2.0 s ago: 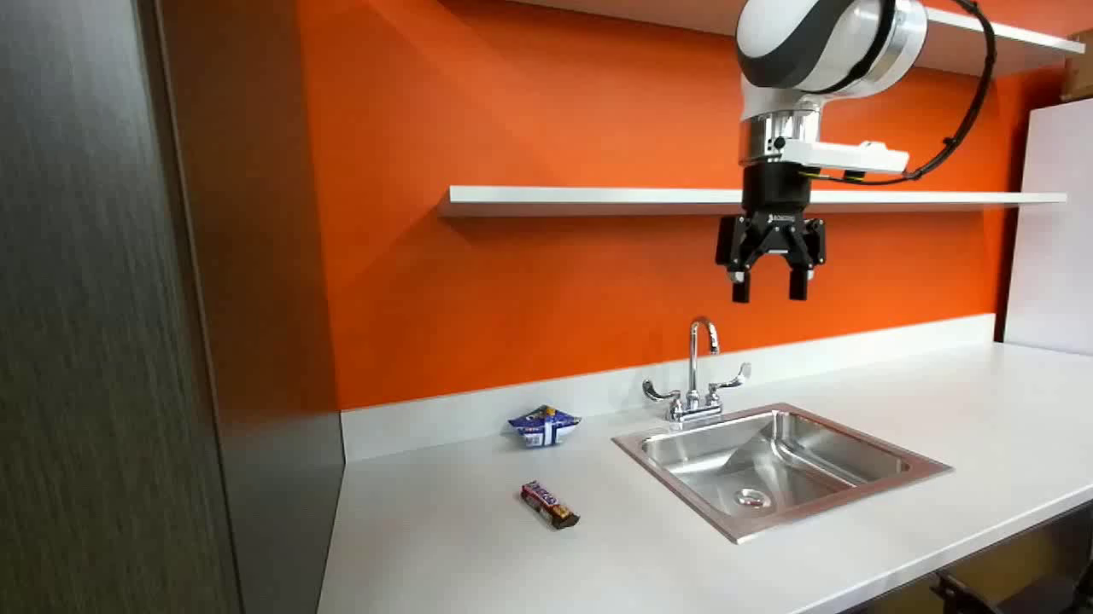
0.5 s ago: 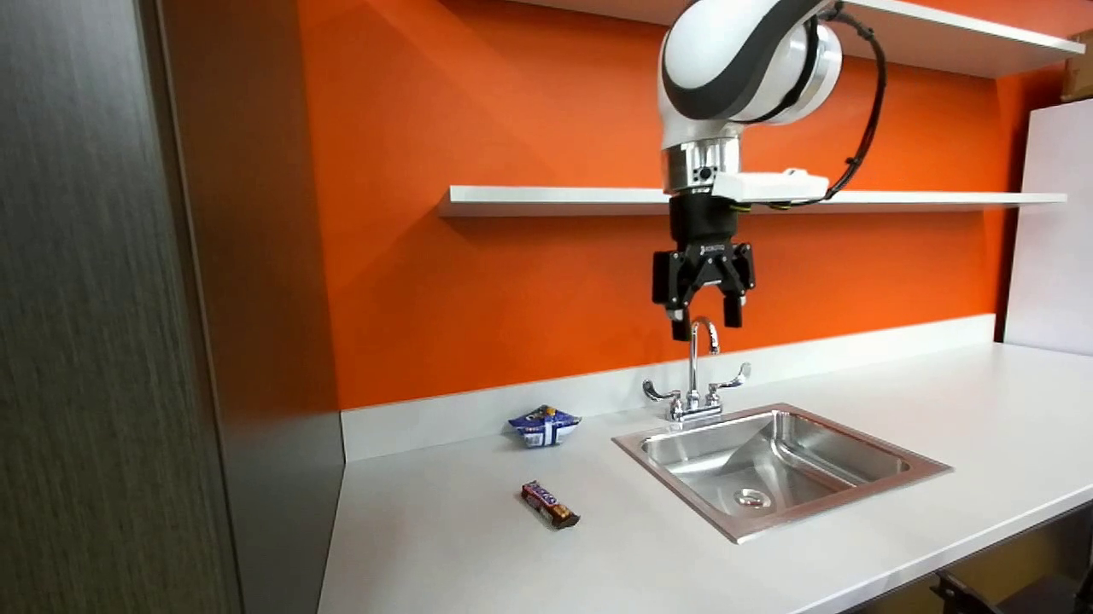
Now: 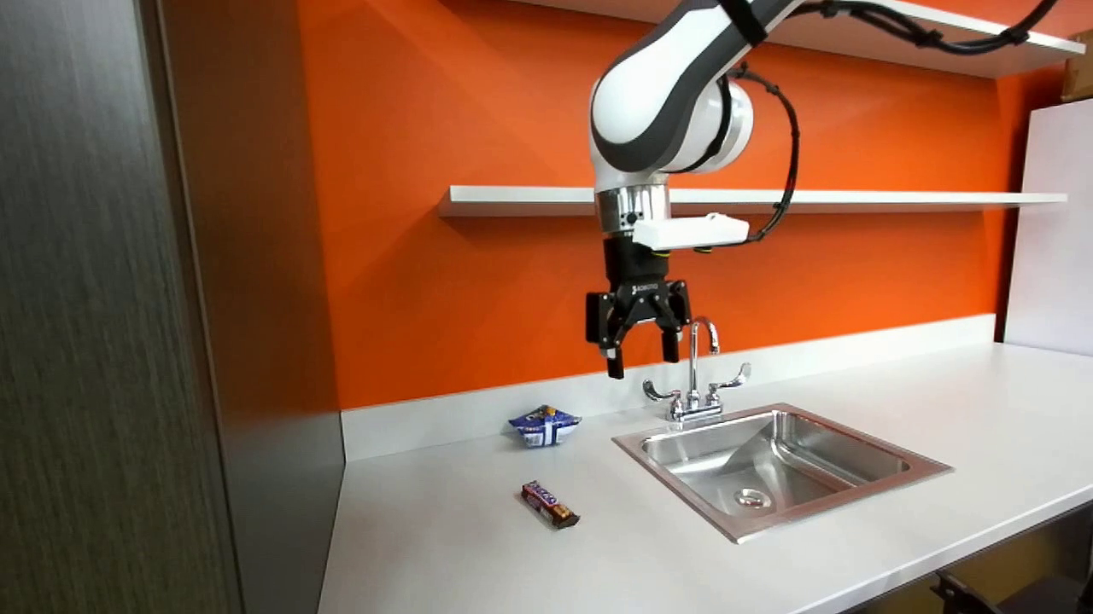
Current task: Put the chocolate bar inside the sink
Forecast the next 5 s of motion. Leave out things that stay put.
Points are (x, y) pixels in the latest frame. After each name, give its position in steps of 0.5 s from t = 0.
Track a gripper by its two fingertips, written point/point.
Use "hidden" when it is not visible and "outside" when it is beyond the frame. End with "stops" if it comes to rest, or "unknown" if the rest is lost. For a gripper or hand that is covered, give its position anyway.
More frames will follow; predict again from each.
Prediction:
gripper: (665, 362)/(617, 377) (613, 396)/(561, 410) (586, 428)/(536, 448) (581, 448)/(533, 468) (576, 460)/(529, 478) (571, 472)/(523, 490) (570, 483)/(522, 500) (571, 486)/(523, 503) (570, 490)/(526, 505) (556, 500)/(540, 506) (554, 493)/(544, 496)

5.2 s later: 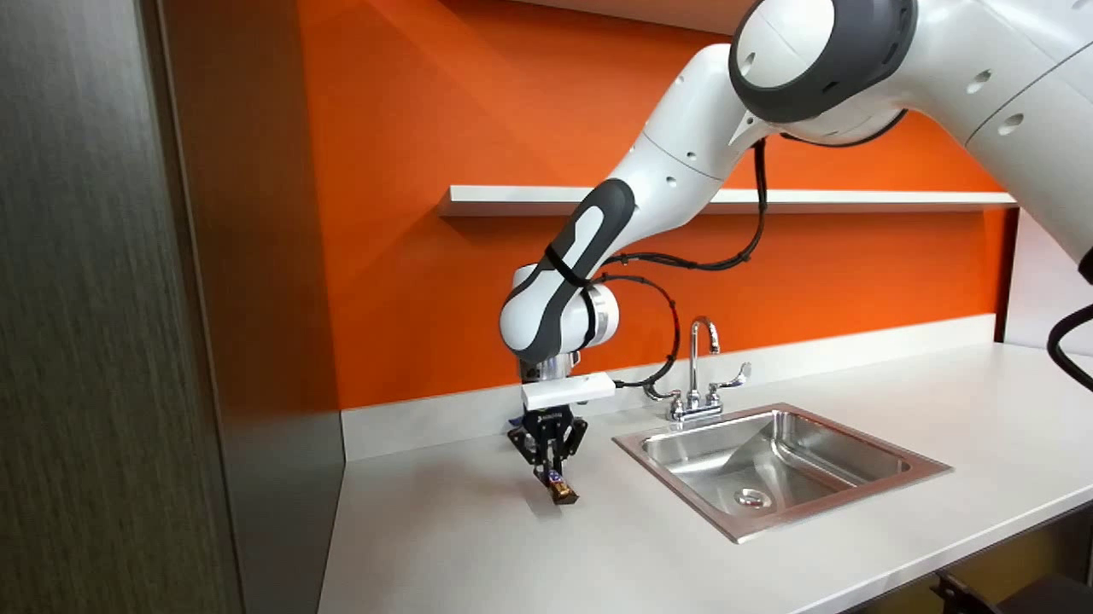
chocolate bar: (555, 483) (576, 457) (626, 445) (679, 445) (714, 453) (724, 478) (729, 499) (732, 511) (735, 519) stops
gripper: (557, 480)/(548, 483) (572, 451)/(563, 454) (627, 441)/(618, 443) (688, 442)/(679, 443) (719, 452)/(710, 453) (729, 478)/(719, 478) (737, 504)/(727, 504) (740, 515)/(730, 515) (742, 523)/(731, 523) (750, 519)/(722, 520) (753, 490)/(705, 490)

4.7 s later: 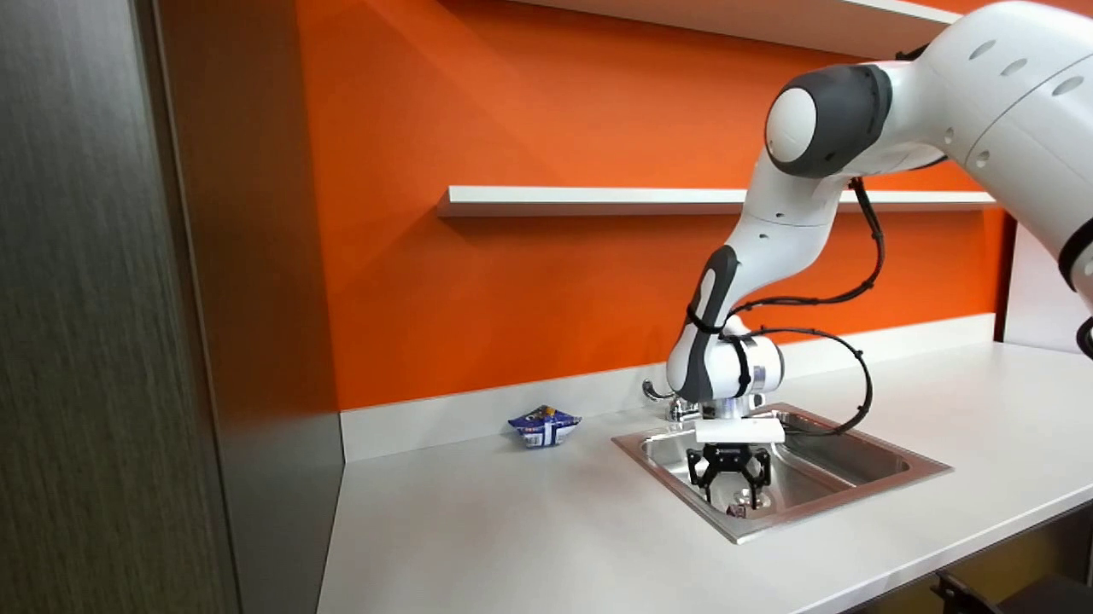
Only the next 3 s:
gripper: (752, 507)/(712, 508) (754, 482)/(705, 482) (756, 468)/(706, 470) (755, 454)/(703, 460) (762, 449)/(712, 463) (781, 449)/(730, 467) (788, 446)/(736, 465)

